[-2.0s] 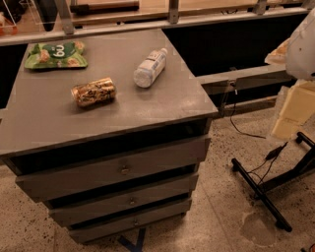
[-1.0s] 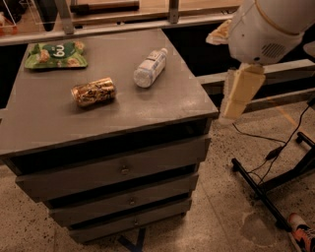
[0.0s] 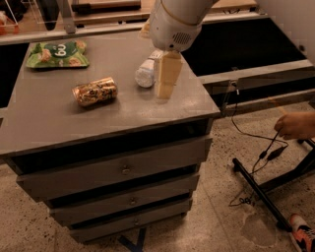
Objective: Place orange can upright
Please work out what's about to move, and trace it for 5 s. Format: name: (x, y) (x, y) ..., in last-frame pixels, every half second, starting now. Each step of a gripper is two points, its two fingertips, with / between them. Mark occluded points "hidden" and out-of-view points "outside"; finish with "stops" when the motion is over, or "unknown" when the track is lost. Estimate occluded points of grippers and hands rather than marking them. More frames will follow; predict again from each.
thin black cable: (258, 165) (239, 218) hidden hidden hidden hidden hidden hidden hidden (241, 218) (241, 218)
robot gripper: (162, 101)/(140, 35) (137, 107)/(114, 47) (118, 109)/(101, 52) (105, 109)/(93, 54) (101, 111)/(89, 57) (96, 113)/(84, 60) (97, 118)/(86, 66) (98, 119)/(87, 68) (95, 116)/(86, 68) (92, 111)/(84, 71) (89, 106)/(85, 82)

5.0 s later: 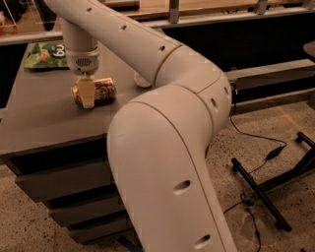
orange soda can: (94, 91) (100, 85) (102, 77) (106, 69) (116, 64) (123, 64) (122, 68) (118, 76) (119, 80) (120, 83) (121, 85)
robot gripper: (89, 106)/(85, 82) (93, 100)/(91, 77) (92, 91)/(92, 66) (93, 81)/(94, 54) (102, 75)/(105, 47) (109, 71)/(113, 46) (107, 74)/(113, 50) (105, 80)/(111, 58) (106, 83)/(111, 62) (107, 85)/(113, 66) (109, 87)/(114, 68)

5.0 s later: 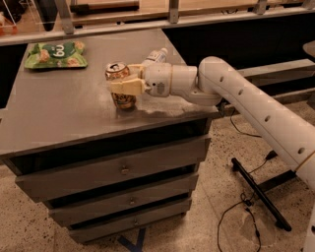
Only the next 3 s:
clear plastic water bottle: (149, 67) (149, 67) (149, 67) (151, 66) (159, 65) (162, 64) (163, 64)
robot gripper: (109, 87)/(114, 68) (110, 89)/(117, 67) (111, 91)/(119, 67) (116, 94)/(126, 66) (128, 100)/(142, 65) (141, 99)/(149, 59) (155, 99)/(153, 51)

